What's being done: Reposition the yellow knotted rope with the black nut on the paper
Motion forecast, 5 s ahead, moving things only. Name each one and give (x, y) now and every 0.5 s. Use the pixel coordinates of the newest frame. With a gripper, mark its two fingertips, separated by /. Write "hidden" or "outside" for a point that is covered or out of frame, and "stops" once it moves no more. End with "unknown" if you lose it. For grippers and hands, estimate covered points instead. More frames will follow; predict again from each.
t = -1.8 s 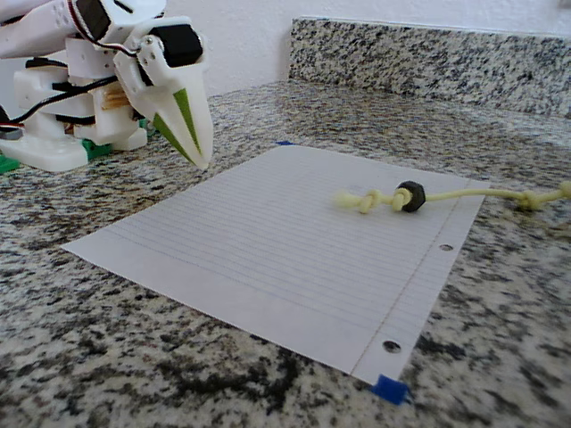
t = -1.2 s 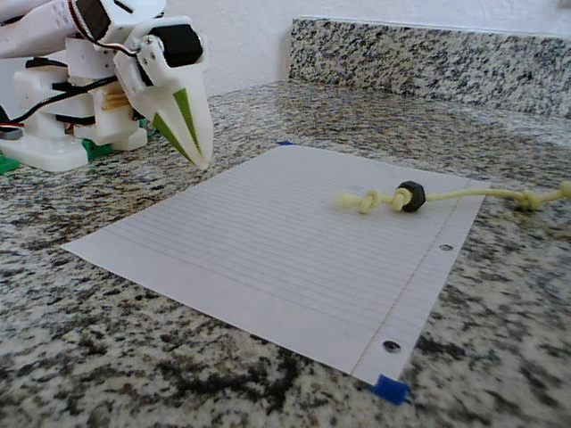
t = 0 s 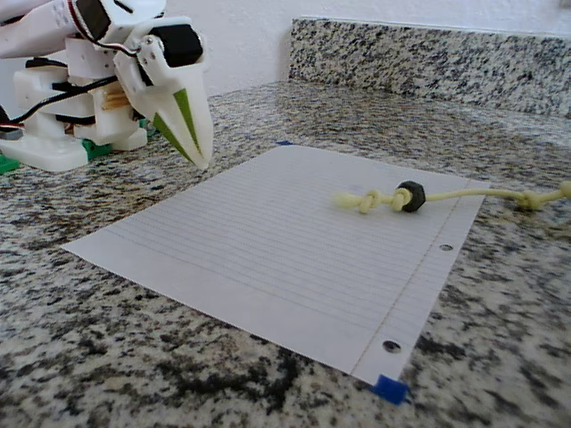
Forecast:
yellow knotted rope with black nut: (448, 197) (448, 197) (448, 197) (448, 197) (448, 197) (448, 197) (448, 197) (448, 197) (455, 186) (488, 135) (296, 105)
white gripper with green markings: (203, 169)/(207, 167) (209, 161)/(214, 160) (258, 166)/(265, 161) (308, 170)/(316, 162) (350, 175)/(358, 165) (361, 188)/(364, 176) (372, 200)/(370, 186) (374, 210)/(372, 195) (379, 199)/(381, 184) (403, 109)/(424, 96) outside

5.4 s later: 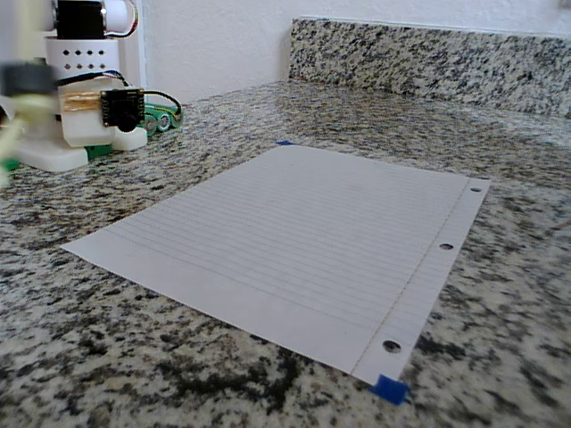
yellow knotted rope with black nut: (21, 94) (117, 182) (200, 203) (234, 199) (256, 193) (256, 193) (256, 193) (256, 193) (256, 193) (254, 182) (251, 152)
white gripper with green markings: outside (148, 61)/(172, 45) (224, 95)/(245, 80) (249, 115)/(279, 90) (256, 129)/(298, 92) (240, 146)/(280, 115) (225, 163)/(262, 138) (217, 182)/(254, 163) (223, 205)/(261, 191) (219, 199)/(256, 187) (198, 150)/(233, 136)

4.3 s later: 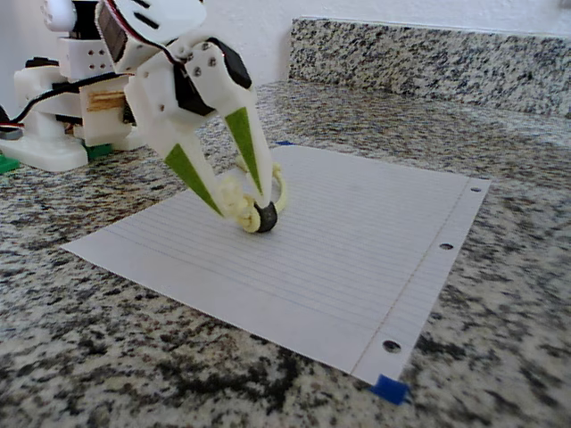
yellow knotted rope with black nut: (256, 193) (252, 164) (248, 135) (244, 105) (213, 78) (190, 85) (173, 114) (155, 144) (170, 160) (207, 166) (244, 173)
white gripper with green markings: (227, 219)/(265, 208) (206, 170)/(242, 157) (186, 120)/(219, 106) (166, 70)/(195, 54) outside outside outside outside outside outside (289, 79)/(282, 66)

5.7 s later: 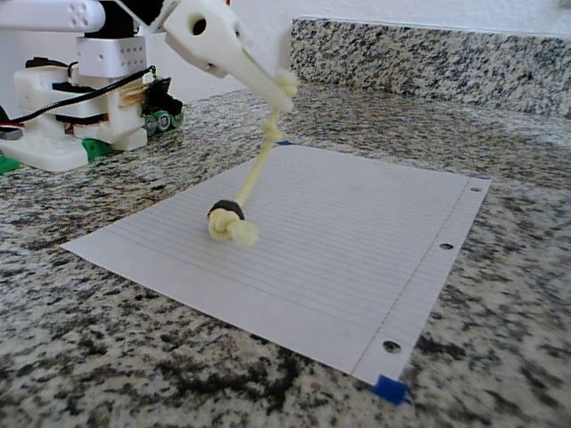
yellow knotted rope with black nut: (252, 173) (266, 162) (270, 173) (274, 183) (277, 192) stops
white gripper with green markings: (290, 110)/(285, 97) (303, 101)/(299, 89) (285, 109)/(286, 98) (268, 117)/(273, 108) (252, 124)/(260, 116) (243, 122)/(249, 118) (218, 151)/(224, 149) (209, 161)/(215, 160) (206, 166)/(211, 164) (203, 169)/(208, 168) (203, 169)/(208, 168)

